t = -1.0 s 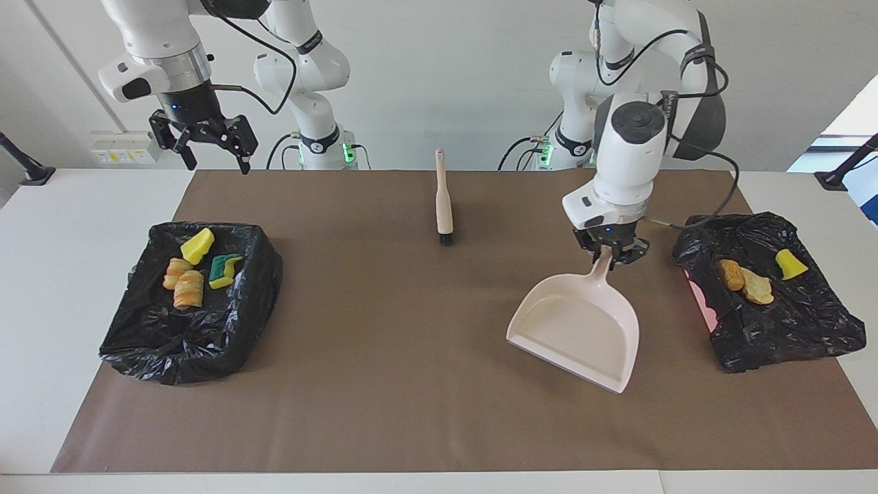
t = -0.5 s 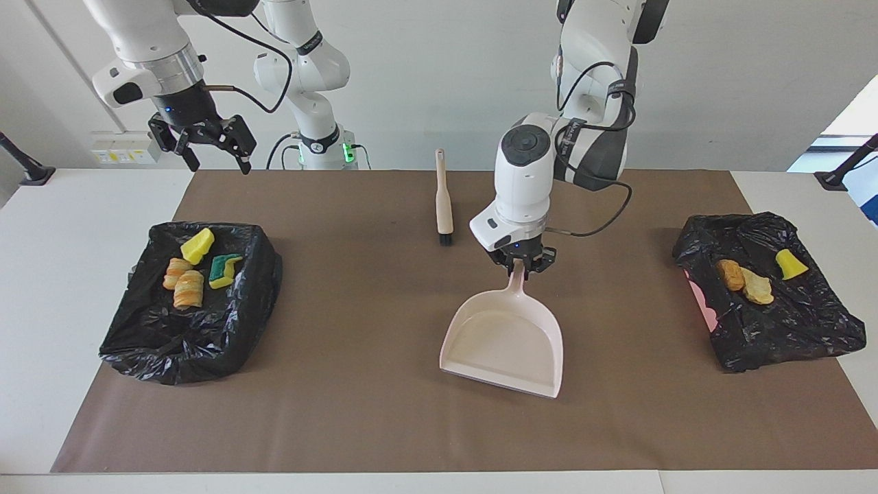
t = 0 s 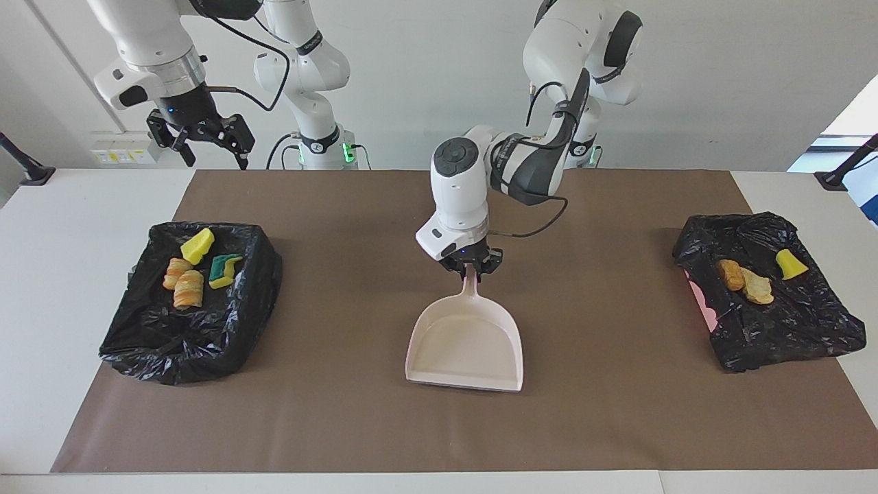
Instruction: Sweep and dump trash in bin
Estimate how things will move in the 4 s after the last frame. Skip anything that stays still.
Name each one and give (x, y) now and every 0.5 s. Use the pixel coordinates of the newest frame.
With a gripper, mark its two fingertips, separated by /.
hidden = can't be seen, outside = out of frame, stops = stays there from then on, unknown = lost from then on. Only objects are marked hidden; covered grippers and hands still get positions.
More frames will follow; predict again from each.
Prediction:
pale pink dustpan: (465, 338) (452, 338) (444, 339) stops
robot's left gripper: (447, 283)/(459, 283) (441, 286)/(458, 287) (467, 271)/(509, 271) (572, 208)/(618, 212) (664, 176)/(715, 182) (693, 144)/(746, 148) (700, 132)/(755, 137) (695, 131)/(750, 136) (687, 129)/(742, 134)

